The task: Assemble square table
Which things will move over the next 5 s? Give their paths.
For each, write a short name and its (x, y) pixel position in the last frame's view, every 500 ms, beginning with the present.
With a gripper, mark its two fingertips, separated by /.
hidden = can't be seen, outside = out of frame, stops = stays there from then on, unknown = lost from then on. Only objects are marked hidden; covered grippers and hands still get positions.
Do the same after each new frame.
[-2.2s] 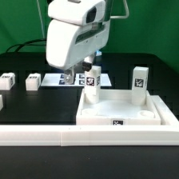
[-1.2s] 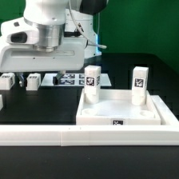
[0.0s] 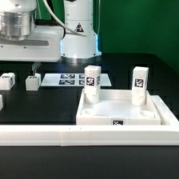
white table leg: (33, 81) (33, 81) (33, 81) (33, 81) (33, 81) (33, 81) (33, 81) (33, 81) (33, 81) (35, 79) (37, 77)
gripper: outside/(28, 75) (2, 75)/(31, 76) (10, 75)/(37, 76) (12, 76)/(38, 77) (14, 78)/(39, 77) (15, 79)/(40, 79) (19, 78)/(43, 78) (20, 80)/(44, 80) (24, 80)/(42, 80) (28, 80)/(38, 80) (29, 75)/(40, 74)

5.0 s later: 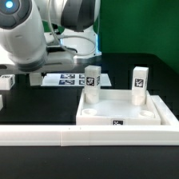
white table leg: (37, 77) (35, 77) (34, 76) (32, 72) (27, 76) (46, 70) (64, 70) (82, 70) (99, 71) (115, 72) (127, 75)
gripper: (29, 75)/(40, 74) (28, 70)/(40, 69) (26, 72)/(38, 72) (26, 67)/(39, 67) (20, 69)/(33, 70) (36, 64)/(50, 64) (48, 65)/(63, 65) (68, 63)/(83, 63) (94, 62)/(109, 62) (103, 63)/(118, 63) (121, 67)/(136, 66)

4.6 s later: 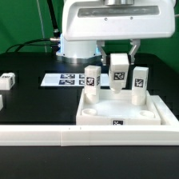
white table leg: (119, 73) (129, 76) (136, 78) (142, 81) (146, 84) (147, 87) (149, 89) (149, 91) (150, 91) (150, 90) (149, 92)
gripper: (108, 64)/(123, 63) (120, 67)/(136, 67) (132, 70)/(147, 69) (135, 72)/(150, 72) (140, 74)/(155, 74) (137, 78)/(152, 77) (141, 79)/(156, 78) (140, 82)/(155, 82) (141, 82)/(156, 82) (141, 80)/(156, 80) (141, 82)/(155, 82)

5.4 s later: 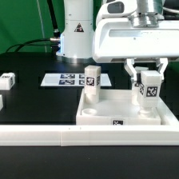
white table leg: (149, 92) (150, 91) (151, 91) (151, 91) (151, 91) (148, 93) (147, 97) stops
gripper: (141, 82)/(155, 82) (142, 81)/(156, 81) (142, 81)/(157, 81) (142, 81)/(157, 81) (142, 81)/(156, 81) (139, 84)/(153, 84) (140, 89)/(153, 89) (134, 90)/(158, 90) (131, 90)/(161, 90) (133, 80)/(164, 79) (130, 87)/(162, 86)

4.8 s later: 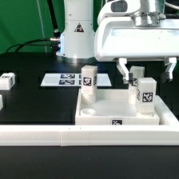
white table leg: (146, 97) (146, 97) (146, 97) (145, 97) (145, 98) (148, 97) (151, 98) stops
white square tabletop with attached legs: (116, 107) (116, 107) (116, 107) (115, 107) (115, 107) (117, 108) (120, 108) stops
gripper: (132, 82)/(163, 82) (132, 86)/(165, 84) (129, 88)/(161, 86) (138, 88)/(152, 87) (138, 87)/(153, 87) (143, 86)/(158, 88) (148, 86)/(159, 89) (145, 85)/(161, 91) (138, 86)/(168, 91) (137, 88)/(172, 90) (137, 90)/(170, 89)

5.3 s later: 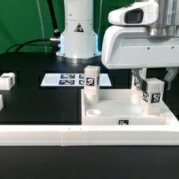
gripper: (144, 90)/(163, 89) (146, 90)/(160, 89) (145, 89)/(161, 90) (145, 88)/(160, 91) (147, 88)/(158, 91) (149, 88)/(157, 92) (142, 86)/(170, 93) (139, 88)/(173, 92) (137, 90)/(171, 90) (140, 91)/(167, 89) (146, 90)/(160, 90)

